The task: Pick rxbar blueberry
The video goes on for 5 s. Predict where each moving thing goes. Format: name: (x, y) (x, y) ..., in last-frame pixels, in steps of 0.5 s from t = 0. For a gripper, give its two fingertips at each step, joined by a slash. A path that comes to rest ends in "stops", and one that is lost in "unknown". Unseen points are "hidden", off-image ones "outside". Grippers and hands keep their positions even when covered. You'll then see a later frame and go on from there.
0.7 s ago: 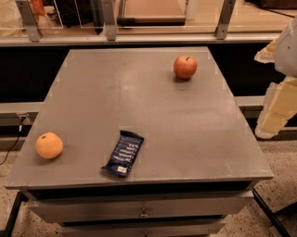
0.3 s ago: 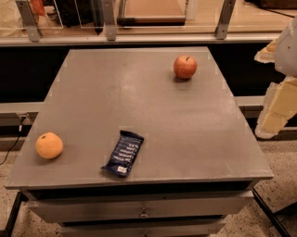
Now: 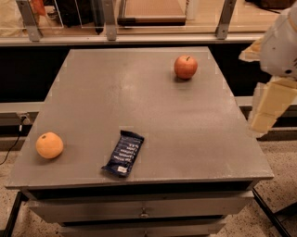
robot gripper: (240, 57)/(252, 135) (182, 60)/(218, 138) (142, 70)/(198, 143) (111, 85)/(186, 149) (95, 99)/(179, 148) (89, 113)/(175, 143) (90, 127)/(171, 139) (91, 137)/(169, 146) (103, 143)/(158, 149) (109, 146)/(150, 150) (96, 141)/(163, 148)

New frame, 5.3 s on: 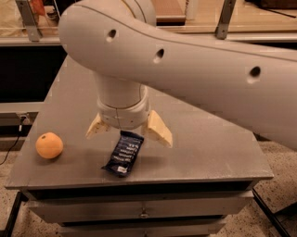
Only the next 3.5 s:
robot gripper: (87, 138)/(171, 147) (86, 144)/(170, 154) (85, 146)/(168, 154) (83, 145)/(165, 152) (83, 148)/(163, 155) (99, 153)/(147, 157) (110, 155)/(135, 157) (112, 152)/(136, 153)

